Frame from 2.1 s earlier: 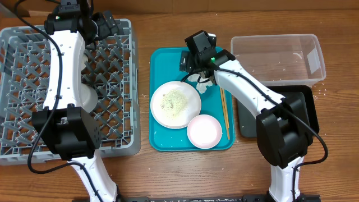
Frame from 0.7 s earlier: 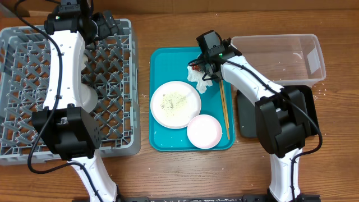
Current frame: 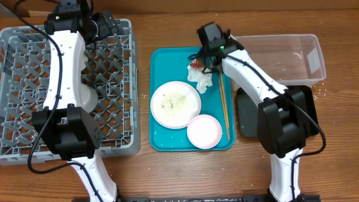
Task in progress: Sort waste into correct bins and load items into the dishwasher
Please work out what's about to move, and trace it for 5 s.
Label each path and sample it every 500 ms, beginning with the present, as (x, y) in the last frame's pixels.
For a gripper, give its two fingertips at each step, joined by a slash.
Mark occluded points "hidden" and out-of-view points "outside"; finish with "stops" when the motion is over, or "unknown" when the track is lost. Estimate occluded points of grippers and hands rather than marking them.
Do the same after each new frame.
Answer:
red wrapper: (197, 63) (248, 49) (281, 61) (283, 67) stops
crumpled white napkin: (198, 72) (198, 72) (198, 72) (198, 72) (198, 72) (198, 73) (212, 54) (251, 38) (257, 65) hidden hidden
robot's right gripper: (209, 57)/(209, 57) (264, 29)/(264, 29) (271, 25)/(284, 50) (207, 31)/(231, 43) (188, 61)/(206, 62) (194, 69)/(204, 70) (201, 61)/(201, 61) (270, 19)/(270, 19) (257, 26)/(275, 43) (196, 39)/(217, 43) (192, 65)/(210, 68)

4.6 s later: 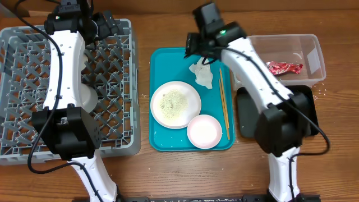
crumpled white napkin: (202, 72) (202, 72) (202, 73) (201, 67) (238, 61) (253, 59) stops
robot's left gripper: (89, 39)/(113, 26) (89, 39)/(113, 26) (89, 39)/(113, 26) (89, 39)/(113, 26) (89, 39)/(113, 26) (89, 39)/(113, 26) (89, 39)/(113, 26) (89, 39)/(113, 26) (89, 39)/(113, 25) (120, 47)/(140, 35) (170, 57)/(197, 60)
robot's right gripper: (191, 47)/(211, 50) (193, 66)/(210, 68) (191, 70)/(207, 73) (201, 62)/(201, 62) (255, 32)/(260, 35) (256, 31)/(275, 48) (218, 34)/(242, 46) (239, 22)/(260, 39) (275, 17)/(292, 39) stops

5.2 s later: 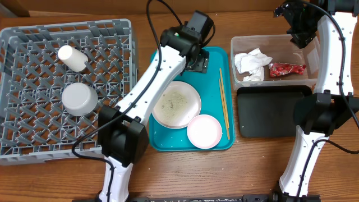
pink bowl: (204, 131) (204, 131) (204, 131) (204, 131) (204, 131) (205, 129) (207, 119) (209, 111) hidden hidden (133, 26)
white plate: (176, 104) (176, 104) (176, 104) (176, 104) (176, 104) (175, 103) (175, 95) (175, 91) stops
pile of rice: (173, 103) (173, 103) (173, 103) (173, 103) (173, 103) (173, 102) (172, 94) (172, 91) stops
robot's left gripper: (174, 60)/(197, 63) (172, 66)/(185, 68) (198, 89)/(213, 97) (203, 117)/(220, 134) (205, 125)/(217, 145) (207, 128)/(217, 145) (213, 122)/(217, 131) (216, 122)/(217, 123) (229, 106)/(229, 106) (202, 46)/(202, 46) (129, 15)/(129, 15)

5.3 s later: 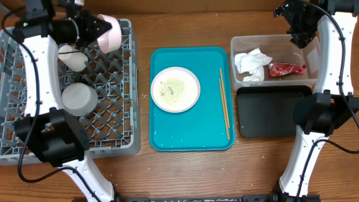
pink bowl: (109, 34) (110, 40) (110, 47) (106, 51) (99, 54) (96, 59) (96, 71) stops
robot's left gripper: (110, 26)/(110, 26) (107, 27)/(107, 27) (106, 36)/(106, 36) (103, 44)/(103, 42) (94, 59)/(97, 49) (83, 62)/(90, 51) (79, 57)/(83, 52) (112, 46)/(112, 45) (85, 48)/(112, 39) (92, 41)/(119, 32) (92, 40)/(118, 29)
robot's right gripper: (275, 17)/(292, 39) (275, 17)/(292, 39) (275, 17)/(292, 39) (275, 17)/(292, 39) (275, 17)/(292, 39) (275, 17)/(292, 39) (275, 17)/(292, 39) (275, 17)/(292, 39) (275, 17)/(292, 39) (267, 15)/(282, 38) (207, 36)/(232, 44)

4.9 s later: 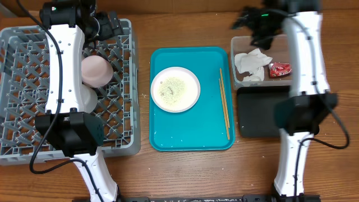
white plate: (175, 89) (175, 89) (176, 87) (177, 83) (185, 76) (177, 81) stops
pile of rice: (172, 90) (172, 90) (172, 88) (171, 83) (209, 84) (211, 85) stops
robot's right gripper: (227, 30)/(248, 44) (177, 52)/(204, 50) (179, 84)/(179, 84) (199, 82)/(199, 82) (203, 90)/(203, 90) (204, 80)/(206, 80) (195, 80)/(207, 80) (188, 74)/(208, 74) (182, 78)/(208, 78) (192, 64)/(221, 64) (224, 59)/(259, 63)

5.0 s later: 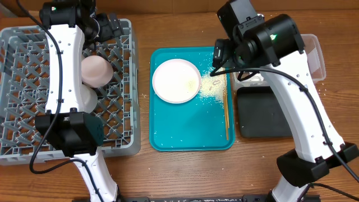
robot's left gripper: (92, 42)/(118, 31) (92, 42)/(118, 31) (92, 42)/(118, 31) (92, 42)/(118, 31) (92, 42)/(118, 31) (92, 42)/(118, 31) (92, 42)/(118, 31) (92, 42)/(118, 31) (92, 42)/(118, 31) (92, 42)/(118, 31) (90, 48)/(117, 38)
robot's right gripper: (224, 60)/(259, 63) (220, 67)/(255, 67) (226, 67)/(262, 65) (259, 68)/(301, 67) (269, 69)/(303, 74) (260, 106)/(289, 106) (266, 111)/(293, 111) (270, 112)/(298, 113) (272, 111)/(301, 114) stops

